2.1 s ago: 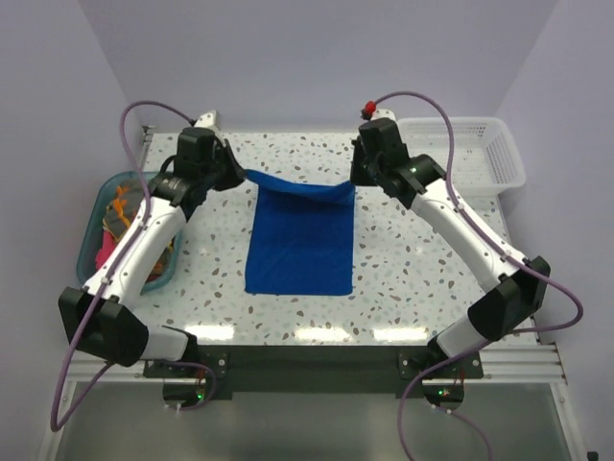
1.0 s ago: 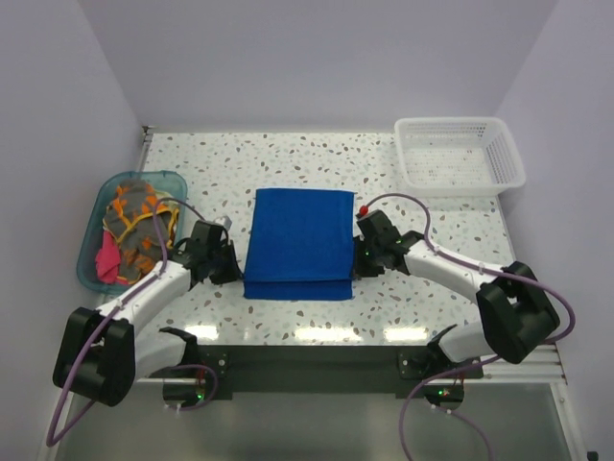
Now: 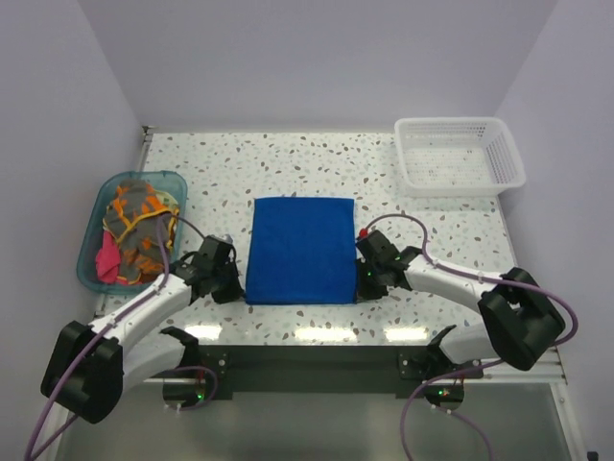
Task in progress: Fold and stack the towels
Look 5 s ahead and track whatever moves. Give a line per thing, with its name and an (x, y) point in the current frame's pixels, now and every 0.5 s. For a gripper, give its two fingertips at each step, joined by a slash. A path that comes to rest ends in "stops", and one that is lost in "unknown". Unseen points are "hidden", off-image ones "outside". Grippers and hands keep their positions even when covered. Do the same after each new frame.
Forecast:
blue towel: (302, 252) (301, 254) (301, 255) (306, 260) (309, 264) (310, 265) (310, 265) (310, 265) (310, 265) (310, 265) (305, 263)
robot's left gripper: (244, 297)/(244, 297) (229, 302)/(244, 296) (242, 279)/(253, 275) (251, 294)/(260, 291) (248, 280)/(271, 278) (245, 194)/(269, 206) (257, 200)/(270, 213) (261, 203)/(270, 215) (261, 206)/(270, 217) (260, 211)/(266, 217) (260, 211)/(262, 214)
robot's right gripper: (355, 299)/(355, 299) (356, 293)/(372, 293) (346, 278)/(352, 278) (348, 291)/(352, 291) (353, 258)/(371, 255) (353, 211)/(369, 199) (347, 200)/(355, 190) (346, 214)/(352, 206) (348, 212)/(348, 212) stops

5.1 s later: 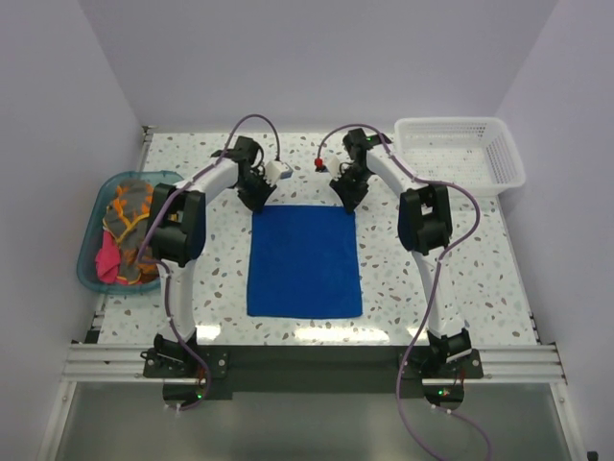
blue towel: (304, 263) (307, 256) (311, 249) (314, 241) (317, 242) (319, 252) stops
robot's left gripper: (260, 212)/(261, 213) (260, 208)/(260, 208) (260, 190)/(260, 190) (260, 196)/(260, 196) (266, 213)/(266, 213) (266, 239)/(266, 239) (269, 243)/(269, 243) (269, 256)/(269, 256) (270, 266)/(270, 266) (268, 253)/(268, 253) (267, 246)/(267, 246)
robot's right gripper: (348, 213)/(348, 212) (349, 197)/(349, 197) (351, 174)/(351, 174) (355, 172)/(355, 171) (365, 189)/(365, 189) (365, 224)/(365, 224) (369, 224)/(369, 223) (372, 236)/(372, 236) (371, 246)/(371, 246) (368, 248)/(368, 248) (370, 229)/(370, 229)

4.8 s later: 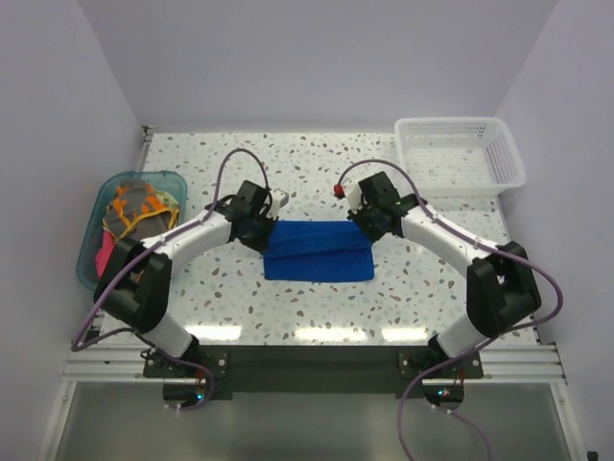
blue towel: (319, 252) (319, 253) (319, 254) (319, 254) (319, 254) (319, 256) (318, 256) (316, 256) (308, 255) stops
robot's left gripper: (266, 248)/(266, 248) (268, 250)/(268, 250) (268, 265)/(270, 266) (258, 256)/(277, 265) (280, 257)/(288, 259) (271, 277)/(276, 278) (270, 253)/(280, 253) (264, 270)/(270, 270) (244, 238)/(274, 242) (321, 247)/(347, 263) (341, 267)/(358, 282)
robot's right gripper: (368, 233)/(368, 233) (373, 241)/(373, 241) (371, 254)/(371, 254) (364, 266)/(370, 260) (356, 258)/(364, 256) (360, 270)/(368, 269) (364, 225)/(368, 225) (364, 233)/(365, 233) (375, 223)/(403, 225) (400, 246)/(431, 255) (404, 252)/(434, 263)

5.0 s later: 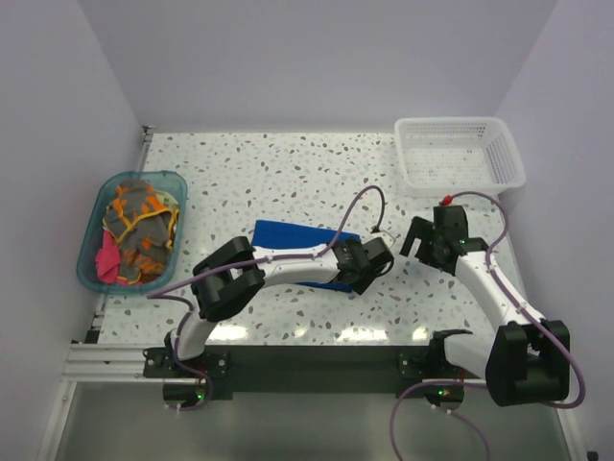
blue towel: (305, 255) (306, 255) (296, 251) (298, 251) (302, 252) (308, 253) (342, 212) (386, 163) (417, 150) (421, 152) (430, 155)
robot's left gripper: (341, 267)/(358, 282) (346, 273)/(346, 274) (336, 269)/(336, 270) (338, 266)/(338, 266) (340, 263)/(344, 265) (323, 257)/(351, 271) (230, 217)/(263, 219) (200, 234)/(234, 234) (184, 232)/(218, 230) stops
robot's right gripper: (403, 252)/(433, 263) (395, 251)/(424, 263) (369, 249)/(390, 266) (338, 241)/(353, 259) (334, 254)/(339, 260) (344, 256)/(344, 256) (370, 195)/(371, 195) (413, 141)/(414, 140) (457, 131)/(457, 131) (469, 139)/(469, 139) (473, 139)/(474, 139)

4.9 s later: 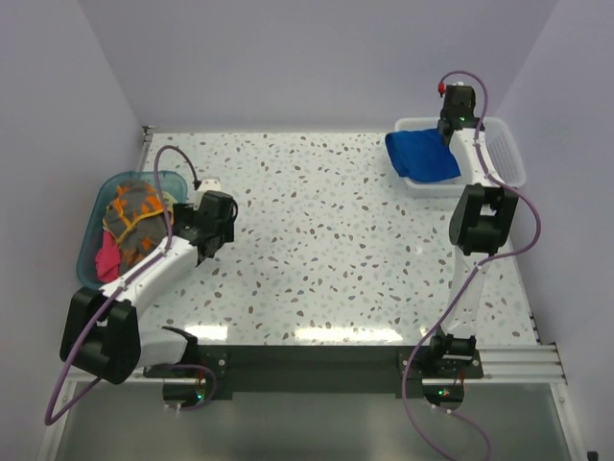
blue towel: (428, 154) (435, 159) (441, 164) (451, 165) stops
grey and orange towel: (140, 227) (140, 227) (140, 227) (140, 227) (140, 227) (141, 227) (144, 229) (145, 225) (179, 203) (268, 224) (324, 286)
brown towel: hidden hidden hidden hidden hidden hidden hidden (144, 249) (179, 226) (271, 222) (336, 259)
robot's left gripper: (184, 232)/(218, 230) (184, 232)/(218, 231) (184, 232)/(218, 231) (185, 233)/(219, 232) (186, 230)/(220, 229) (161, 227)/(195, 217) (127, 238)/(152, 216) (145, 215)/(146, 215) (167, 171)/(167, 171) (292, 195)/(292, 195) (287, 269)/(313, 277)
robot's right gripper: (474, 138)/(474, 138) (471, 147)/(471, 147) (477, 156)/(477, 156) (479, 166)/(493, 160) (472, 151)/(498, 147) (357, 181)/(390, 175) (328, 243)/(357, 232) (332, 249)/(361, 237) (334, 248)/(362, 236) (354, 227)/(387, 216) (353, 240)/(385, 230)

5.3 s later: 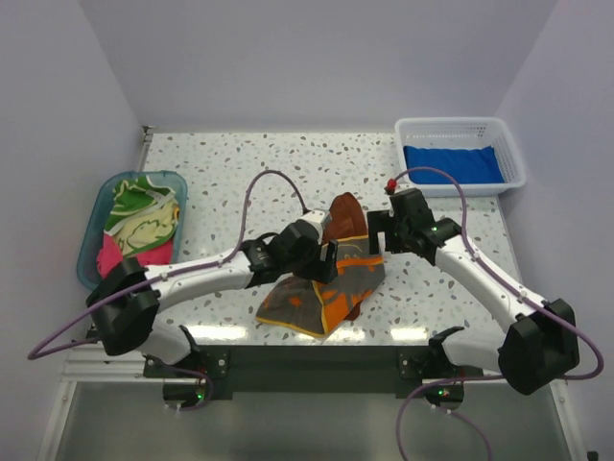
grey and orange towel: (324, 286) (324, 286) (324, 286) (322, 284) (287, 253) (204, 200) (162, 221) (140, 234) stops
brown towel: (336, 259) (336, 259) (336, 259) (336, 259) (336, 259) (336, 259) (336, 259) (336, 259) (336, 259) (335, 261) (330, 279)
robot's left gripper: (311, 265)/(336, 273) (322, 272)/(322, 272) (306, 274)/(325, 277) (318, 277)/(318, 277) (286, 199)/(286, 199) (109, 95)/(109, 95) (90, 139)/(91, 138) (103, 193)/(138, 178) (247, 208)/(273, 207) (317, 268)/(331, 273) (302, 308)/(315, 312)
robot's right gripper: (370, 246)/(401, 243) (369, 250)/(400, 247) (367, 250)/(398, 247) (368, 251)/(399, 248) (371, 247)/(403, 243) (369, 247)/(400, 244) (364, 248)/(394, 244) (355, 261)/(381, 254) (350, 239)/(362, 236) (352, 240)/(359, 239) (359, 260)/(366, 259)

